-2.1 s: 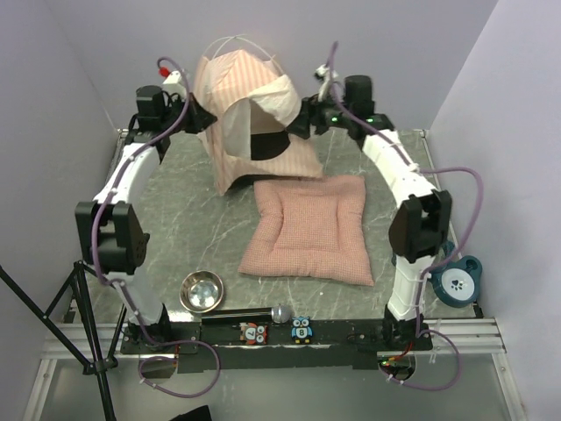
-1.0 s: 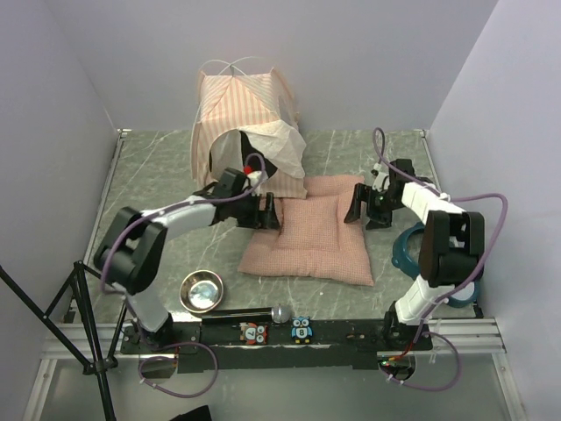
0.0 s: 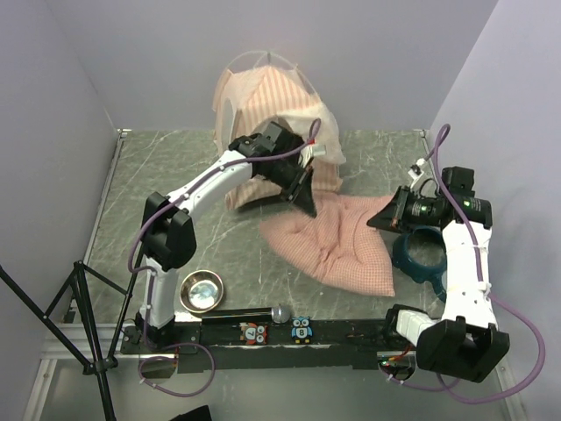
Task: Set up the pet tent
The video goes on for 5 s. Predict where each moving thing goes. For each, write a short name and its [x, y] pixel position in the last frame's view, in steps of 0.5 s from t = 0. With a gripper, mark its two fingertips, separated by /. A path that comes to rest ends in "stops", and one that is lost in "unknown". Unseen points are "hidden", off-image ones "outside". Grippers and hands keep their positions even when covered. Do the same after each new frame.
pink striped pet tent: [277, 133] [275, 140] [272, 143] [269, 142] [270, 142] [271, 141] [271, 140] [270, 140] stops
pink checked cushion: [334, 240] [294, 227] [270, 214] [267, 209] [273, 211] [283, 215] [281, 202] [287, 198] [282, 194] [276, 200] [276, 196]
robot's left gripper: [316, 217]/[316, 217] [274, 222]/[274, 222] [260, 204]/[260, 204] [261, 202]/[261, 202] [257, 201]/[257, 201] [260, 199]/[260, 199] [261, 195]/[261, 195] [264, 187]/[264, 187] [250, 179]/[267, 178] [217, 202]/[239, 203] [226, 237]/[235, 236]
robot's right gripper: [367, 223]/[367, 223] [327, 239]/[327, 239] [291, 205]/[291, 205] [273, 188]/[273, 188] [308, 196]/[324, 193] [336, 203]/[350, 206] [280, 166]/[280, 166] [284, 165]/[291, 161] [316, 176]/[333, 171] [327, 232]/[346, 235] [324, 234]/[324, 234]

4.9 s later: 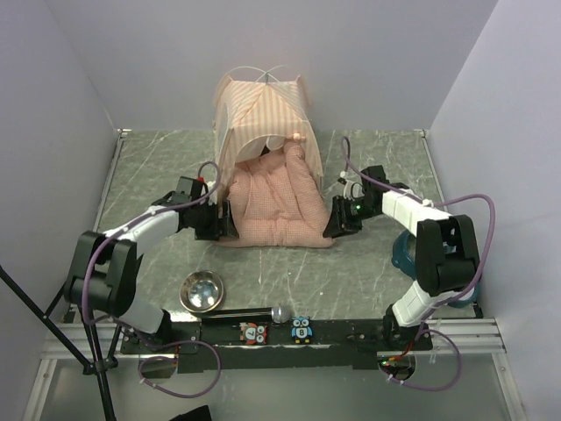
pink striped pet tent: [266, 141] [266, 140] [265, 138] [262, 138] [258, 139] stops
pink checked cushion: [276, 200] [276, 177] [270, 163] [265, 161] [262, 163] [257, 169] stops
robot's left gripper: [219, 239]/[238, 236] [252, 191]/[252, 191] [254, 166]/[254, 166] [249, 135]/[249, 135] [226, 165]/[246, 172] [232, 165]/[243, 175] [240, 187]/[242, 189] [241, 158]/[259, 177] [198, 179]/[218, 194] [237, 168]/[259, 183] [253, 129]/[263, 134]
robot's right gripper: [323, 235]/[328, 236] [301, 188]/[301, 188] [286, 157]/[286, 157] [281, 132]/[281, 132] [283, 180]/[297, 168] [298, 183]/[311, 169] [303, 189]/[316, 177] [306, 188]/[320, 177] [305, 185]/[320, 174] [300, 173]/[317, 164] [295, 175]/[311, 169]

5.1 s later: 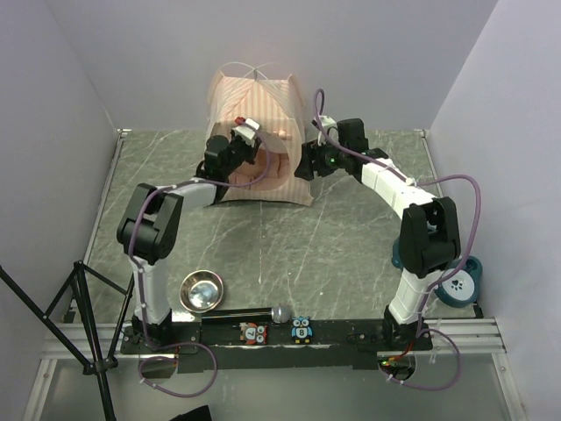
steel pet bowl: [202, 291] [202, 291] [202, 291] [202, 291] [202, 292] [250, 237] [294, 199] [336, 209] [408, 247] [420, 248] [426, 247]
black microphone with silver head: [246, 316] [246, 316] [246, 316] [246, 316] [246, 316] [246, 308] [245, 302] [245, 302] [245, 307] [246, 310] [246, 313]
robot's left gripper: [260, 137]/[262, 138] [251, 134]/[257, 141] [220, 186]/[232, 204] [212, 248]/[207, 274] [213, 274]/[212, 281] [249, 204]/[249, 204] [281, 188]/[281, 188] [275, 181]/[291, 190] [275, 186]/[291, 196] [273, 192]/[289, 202] [251, 189]/[270, 199]
robot's right gripper: [295, 174]/[311, 168] [296, 163]/[309, 158] [304, 171]/[319, 164] [322, 205]/[338, 194] [330, 222]/[348, 213] [317, 216]/[333, 208] [307, 197]/[320, 191] [379, 196]/[379, 196] [428, 242]/[428, 242] [440, 241]/[446, 238] [408, 205]/[434, 193]

